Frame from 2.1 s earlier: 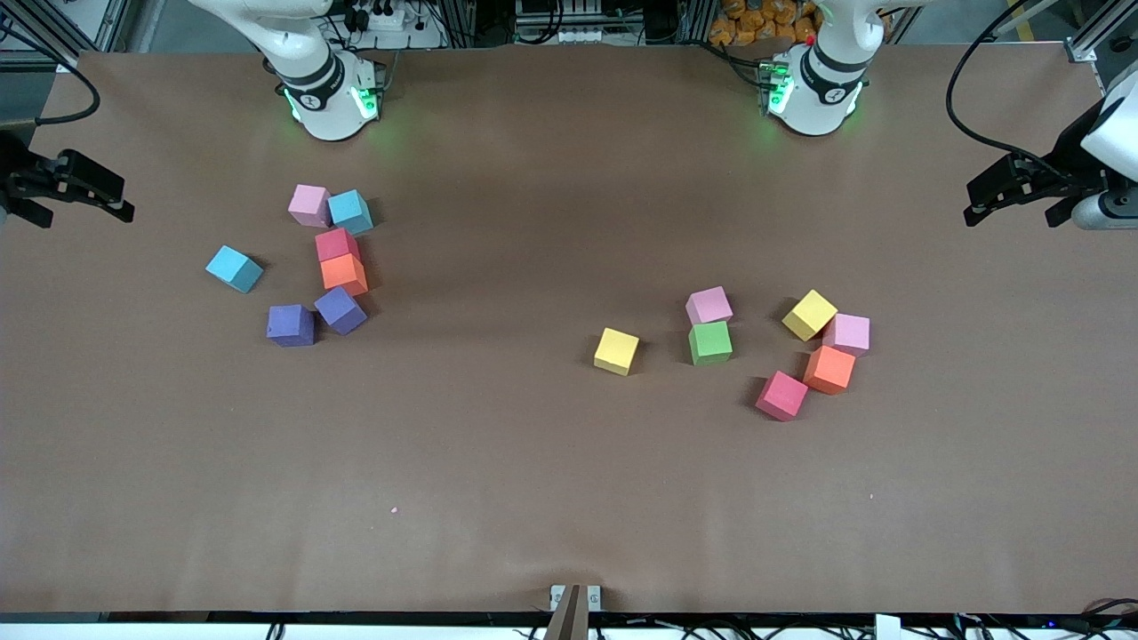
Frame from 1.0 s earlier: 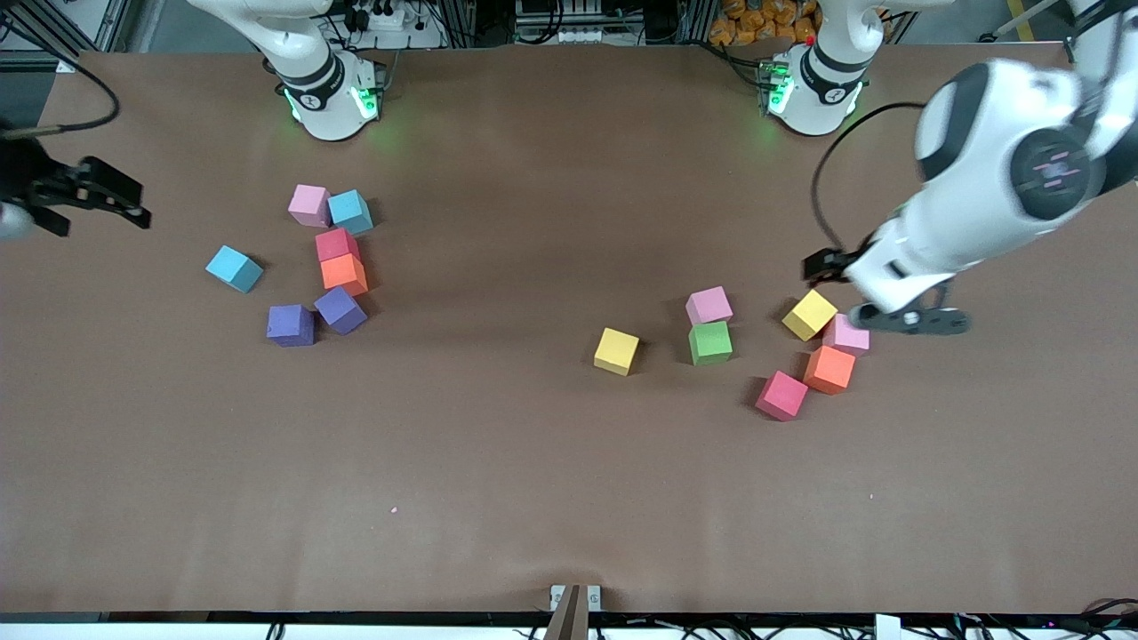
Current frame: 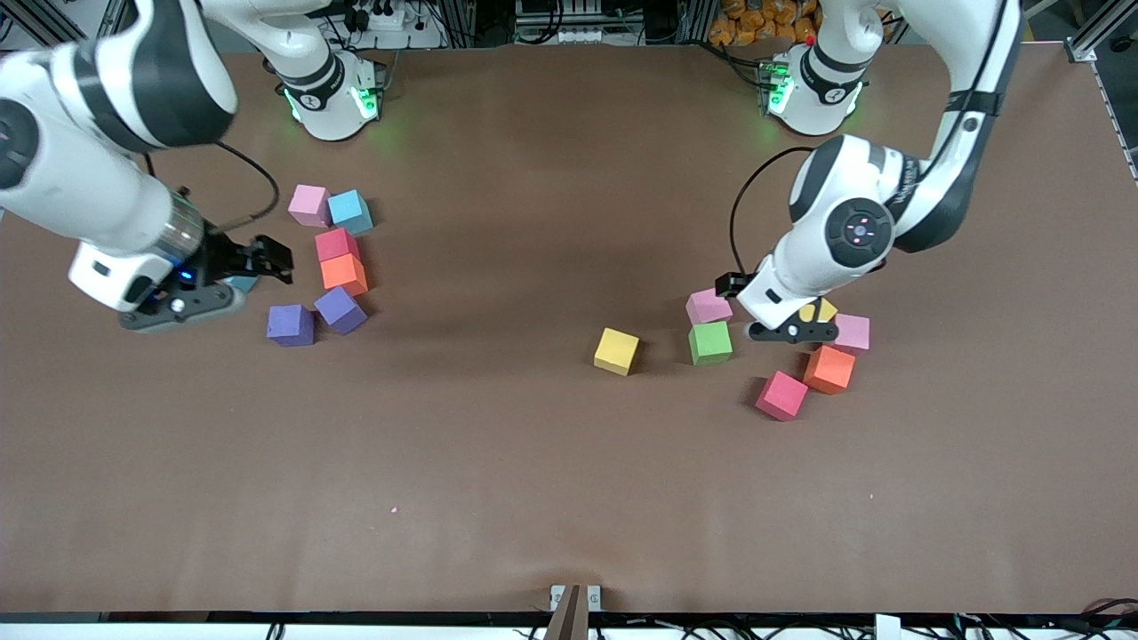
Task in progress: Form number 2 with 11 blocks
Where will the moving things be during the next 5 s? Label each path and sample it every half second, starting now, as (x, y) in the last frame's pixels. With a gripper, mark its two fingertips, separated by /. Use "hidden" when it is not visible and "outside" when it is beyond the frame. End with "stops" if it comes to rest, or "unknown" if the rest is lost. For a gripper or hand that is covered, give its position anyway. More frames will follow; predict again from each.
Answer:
purple block: (340, 309) (340, 309) (340, 309) (340, 309) (341, 310) (342, 312) (343, 313) (344, 315) (345, 315) (347, 326) (355, 331)
robot's left gripper: (728, 296)/(780, 296) (710, 295)/(759, 295) (702, 305)/(748, 302) (695, 308)/(741, 304) (691, 311)/(735, 307) (696, 310)/(724, 308) (660, 284)/(688, 284) (603, 229)/(631, 232) (578, 208)/(606, 209) (566, 194)/(593, 196) (564, 194)/(590, 196)
robot's right gripper: (225, 294)/(286, 278) (276, 307)/(330, 291) (296, 320)/(343, 299) (300, 325)/(344, 303) (317, 324)/(360, 302) (326, 326)/(366, 304) (317, 327)/(357, 305) (320, 324)/(359, 301) (333, 322)/(358, 306) (333, 333)/(356, 318) (339, 339)/(363, 322)

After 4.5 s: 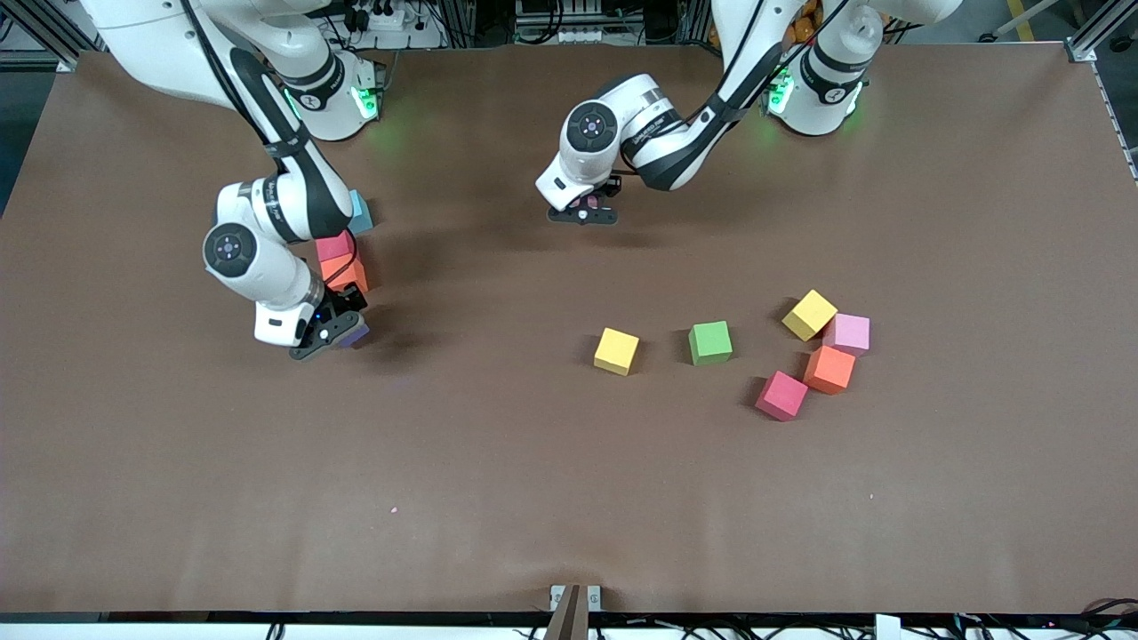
purple block: (347, 325) (355, 331) (362, 336) hidden hidden hidden hidden (537, 203) (539, 198) stops
robot's left gripper: (567, 195)/(594, 196) (564, 194)/(590, 196) (557, 194)/(599, 199) (573, 229)/(618, 224) (638, 300)/(682, 285) (674, 334)/(720, 322) (691, 338)/(738, 329) (691, 339)/(736, 331) (695, 345)/(738, 338) (703, 351)/(731, 346) (699, 337)/(725, 324)
robot's right gripper: (333, 333)/(357, 318) (337, 339)/(361, 322) (348, 347)/(371, 328) (361, 346)/(382, 325) (414, 329)/(429, 304) (466, 295)/(473, 268) (519, 239)/(522, 214) (534, 216)/(535, 192) (536, 209)/(538, 185) stops

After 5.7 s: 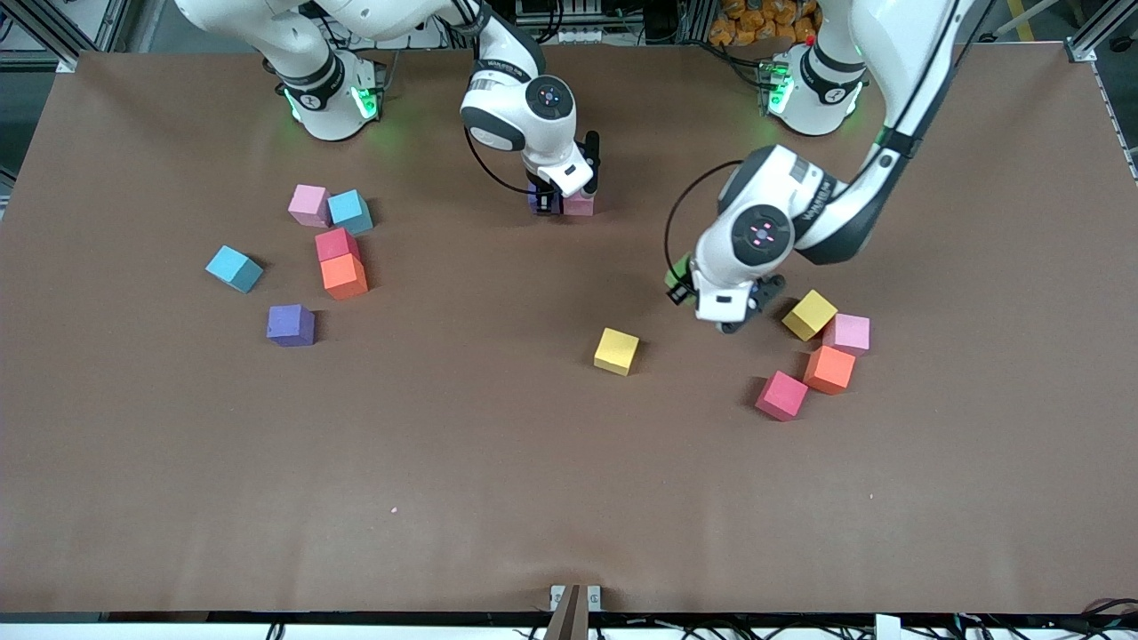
green block: (685, 277) (667, 263) (649, 248) (638, 238) (630, 229) (622, 219) (616, 208) (612, 201) stops
robot's left gripper: (679, 290)/(700, 270) (653, 265)/(668, 241) (642, 261)/(650, 235) (638, 256)/(640, 229) (630, 247)/(630, 221) (622, 233)/(622, 207) (615, 222)/(615, 197) (613, 215)/(613, 191) stops
robot's right gripper: (543, 211)/(545, 188) (545, 211)/(547, 188) (547, 211)/(548, 188) (546, 215)/(548, 182) (546, 215)/(549, 175) (540, 210)/(540, 170) (474, 229)/(484, 186) (378, 285)/(407, 242) (298, 305)/(337, 269) (259, 335)/(299, 311) (264, 337)/(305, 319)

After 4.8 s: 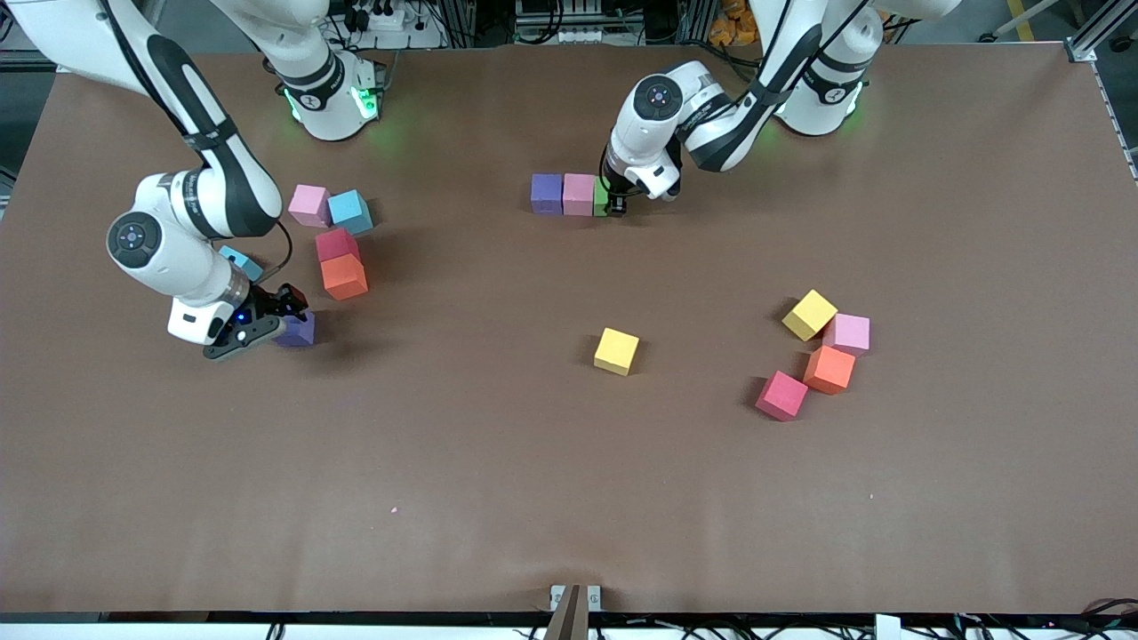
robot's left gripper: (609, 211)/(610, 187) (611, 220)/(611, 182) (610, 220)/(610, 181) (618, 223)/(620, 183) (657, 267)/(671, 226) (707, 319)/(731, 281) (747, 361)/(789, 340) (778, 370)/(827, 369) (784, 379)/(834, 392) (784, 388)/(832, 409) (784, 392)/(831, 413)
robot's right gripper: (261, 337)/(301, 318) (260, 337)/(303, 321) (259, 325)/(304, 318) (275, 318)/(316, 315) (276, 325)/(316, 322) (281, 330)/(318, 326) (287, 332)/(319, 329) (289, 330)/(317, 327) (345, 325)/(374, 318) (434, 289)/(463, 283) (526, 248)/(555, 244)

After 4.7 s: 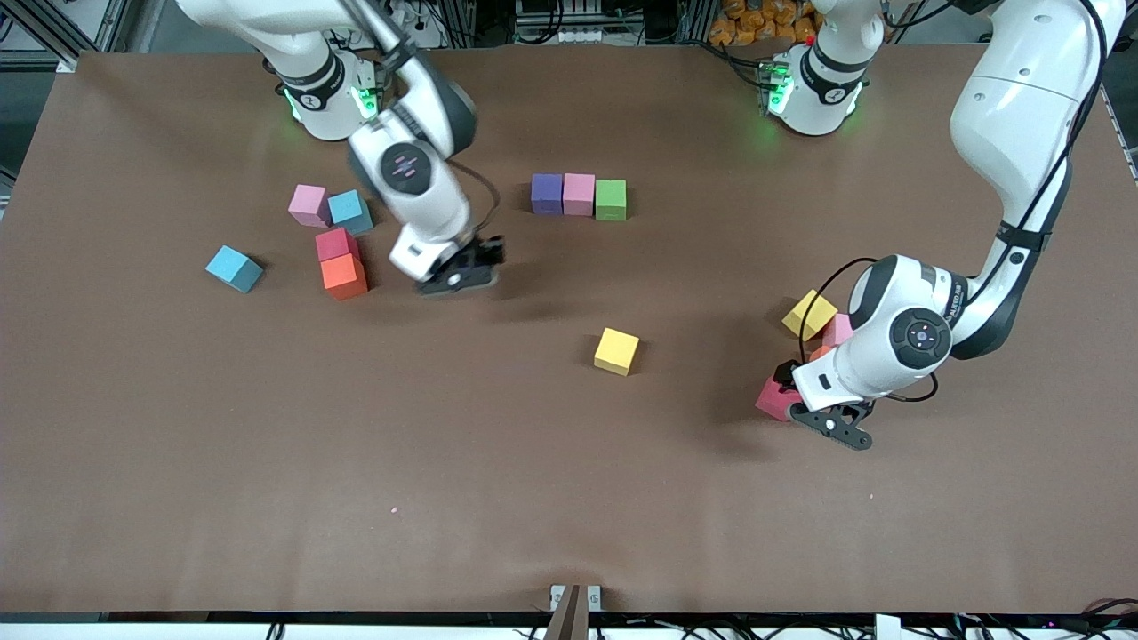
robot's left gripper: (784, 390)/(831, 411) (783, 392)/(830, 413) (774, 390)/(821, 411) (772, 390)/(819, 411) (763, 389)/(810, 410) (758, 387)/(804, 408) (757, 387)/(803, 407) (756, 386)/(801, 407) (761, 390)/(793, 405) (764, 395)/(794, 407) (754, 396)/(784, 406)
robot's right gripper: (464, 274)/(492, 269) (546, 246)/(575, 243) (586, 245)/(614, 244) (594, 234)/(621, 234) (595, 235)/(622, 235) (595, 233)/(622, 232) (594, 232)/(621, 232) (587, 230)/(630, 230) (585, 228)/(630, 227) (494, 247)/(543, 244) (390, 292)/(438, 282)

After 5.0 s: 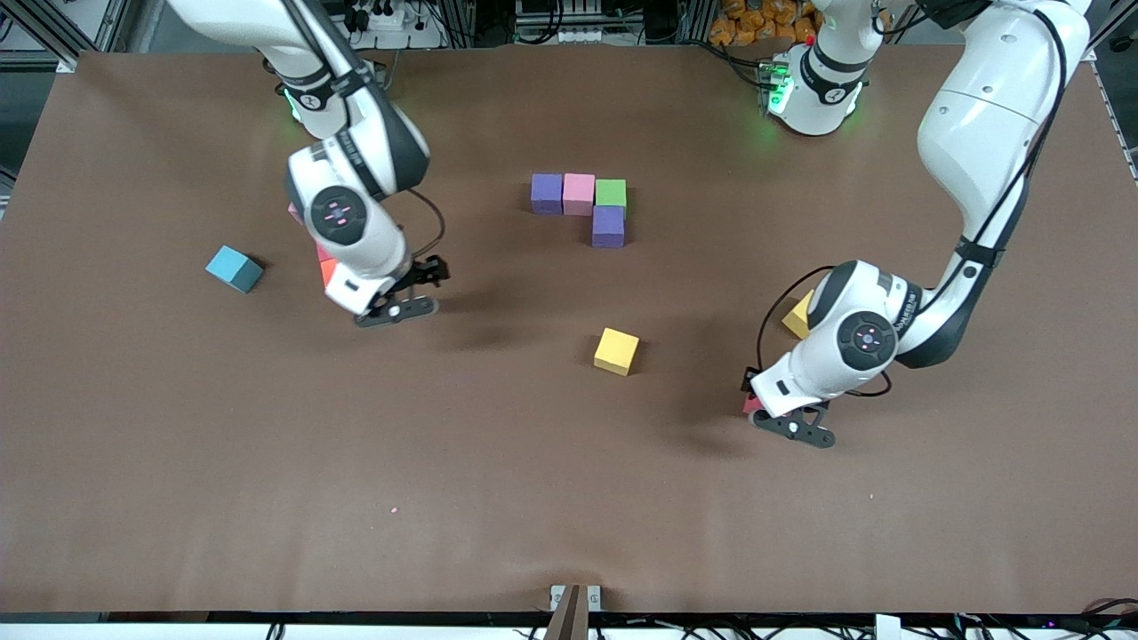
robot's left gripper: (751, 396)/(781, 405) (700, 375)/(730, 377) (658, 339)/(689, 337) (655, 308)/(685, 305) (638, 282)/(668, 280) (627, 269)/(656, 268) (613, 272)/(642, 272) (606, 271)/(634, 270) (610, 277)/(638, 275) (608, 277)/(636, 274) (595, 262)/(623, 261)
robot's right gripper: (385, 294)/(433, 284) (322, 310)/(368, 297) (328, 302)/(371, 287) (301, 301)/(345, 286) (298, 280)/(342, 265) (305, 279)/(349, 263) (317, 283)/(359, 268) (319, 284)/(360, 268) (325, 286)/(365, 270) (333, 287)/(360, 276) (332, 299)/(359, 286)

